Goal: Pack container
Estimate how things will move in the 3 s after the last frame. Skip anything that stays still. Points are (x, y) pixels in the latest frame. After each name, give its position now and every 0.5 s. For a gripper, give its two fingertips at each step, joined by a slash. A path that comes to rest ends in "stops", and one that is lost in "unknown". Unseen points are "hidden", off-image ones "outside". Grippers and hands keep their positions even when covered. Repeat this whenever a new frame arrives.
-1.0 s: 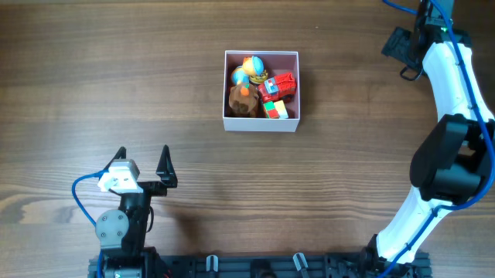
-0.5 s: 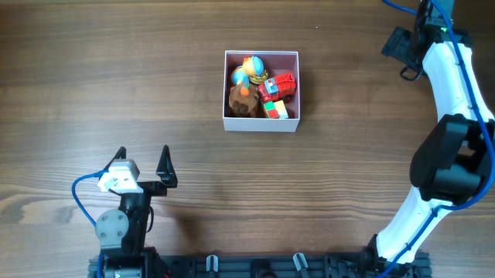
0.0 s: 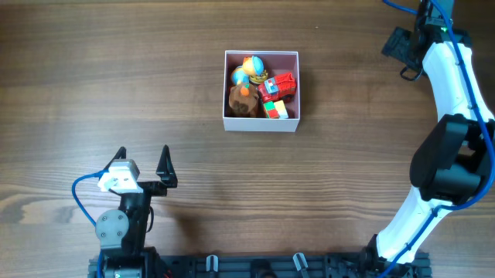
robot's right gripper: (394, 48)/(428, 66) (427, 8)/(477, 28) (415, 95)/(465, 111) (386, 127)/(432, 136) (363, 140)/(405, 142) stops

